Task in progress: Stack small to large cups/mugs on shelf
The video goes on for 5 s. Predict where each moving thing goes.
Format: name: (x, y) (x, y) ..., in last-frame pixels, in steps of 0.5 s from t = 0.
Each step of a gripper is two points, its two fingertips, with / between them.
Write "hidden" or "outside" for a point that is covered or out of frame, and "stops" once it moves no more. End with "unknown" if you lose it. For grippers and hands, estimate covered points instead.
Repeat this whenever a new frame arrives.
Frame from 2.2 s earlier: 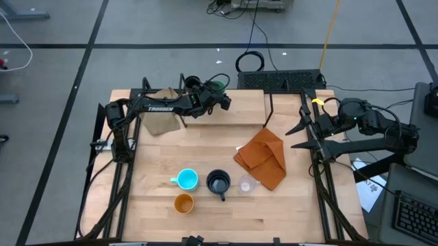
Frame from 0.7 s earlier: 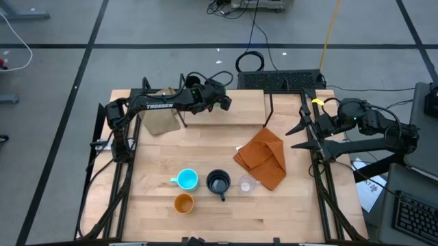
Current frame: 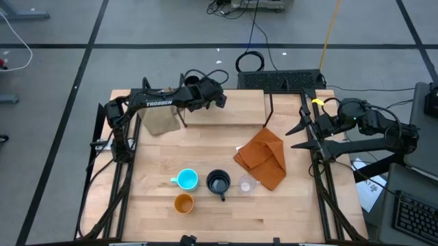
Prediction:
robot's left gripper: (204, 89)/(219, 95) (205, 89)/(221, 95) (207, 91)/(222, 97) (206, 91)/(222, 97) (206, 92)/(222, 97) (206, 94)/(222, 99) (208, 97)/(223, 101) (207, 99)/(222, 104) (207, 102)/(222, 107) (209, 110)/(224, 116) (213, 118)/(228, 126)

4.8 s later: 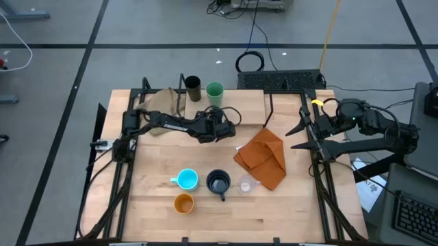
robot's left gripper: (211, 112)/(226, 118) (215, 124)/(228, 138) (212, 128)/(221, 145) (190, 161)/(193, 173) (193, 173)/(195, 183) (180, 186)/(182, 196) (172, 203)/(174, 213) (175, 198)/(177, 208) (179, 203)/(180, 214) stops
robot's right gripper: (291, 147)/(286, 136) (290, 146)/(285, 135) (282, 145)/(278, 134) (268, 146)/(265, 136) stops

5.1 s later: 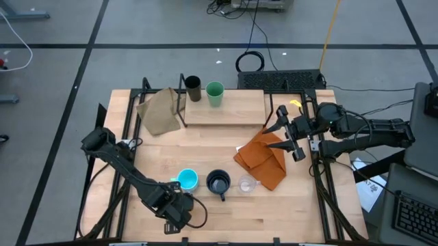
orange cup: hidden hidden hidden hidden (168, 190) (183, 169) (198, 148) (209, 139) (212, 137) (217, 139) (221, 142)
robot's left gripper: (180, 206)/(180, 216) (178, 204)/(178, 214) (177, 207)/(177, 213) (174, 213)/(174, 214) (168, 198)/(168, 198) (187, 166)/(187, 166) (200, 150)/(200, 150) (204, 147)/(204, 147) (208, 145)/(208, 145) (209, 146)/(209, 146) (213, 150)/(213, 150)
robot's right gripper: (268, 145)/(263, 133) (268, 145)/(263, 133) (268, 145)/(263, 133) (268, 145)/(263, 133) (267, 146)/(263, 134) (261, 153)/(257, 143) (267, 147)/(264, 136) (250, 142)/(249, 127) (244, 142)/(243, 124) stops

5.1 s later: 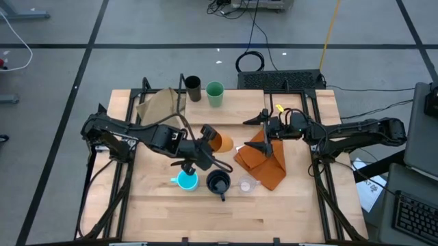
orange cup: (221, 142) (217, 138) (219, 137) (222, 138) (225, 138) (226, 140) (227, 140) (227, 140) (227, 140) (229, 139) (231, 139)
robot's left gripper: (213, 150)/(213, 150) (211, 147)/(211, 147) (212, 146)/(212, 146) (219, 148)/(219, 148) (221, 146)/(221, 146) (224, 149)/(224, 149) stops
robot's right gripper: (245, 141)/(243, 123) (245, 142)/(243, 124) (246, 147)/(243, 128) (246, 147)/(243, 129) (246, 148)/(243, 129) (248, 150)/(243, 131) (239, 150)/(234, 132) (236, 153)/(230, 135) (231, 156)/(224, 139) stops

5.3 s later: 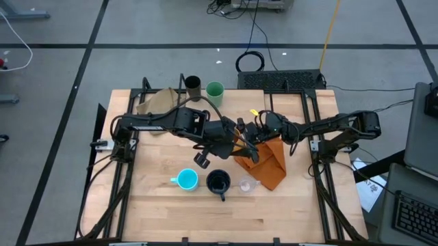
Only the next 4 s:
orange cup: (232, 139) (233, 139) (234, 139) (233, 139) (233, 139) (239, 138) (245, 137) (249, 137) (265, 149)
robot's left gripper: (226, 146)/(226, 147) (229, 139)/(226, 144) (231, 128)/(226, 142) (223, 121)/(219, 138) (195, 105)/(198, 123) (172, 132)/(176, 153) (155, 142)/(162, 159) (151, 126)/(158, 140) (155, 132)/(162, 146)
robot's right gripper: (229, 153)/(224, 141) (229, 153)/(224, 140) (229, 153)/(224, 140) (229, 152)/(224, 139) (229, 152)/(224, 139) (232, 150)/(227, 137) (241, 150)/(235, 136) (244, 150)/(237, 136) (261, 164)/(248, 151)

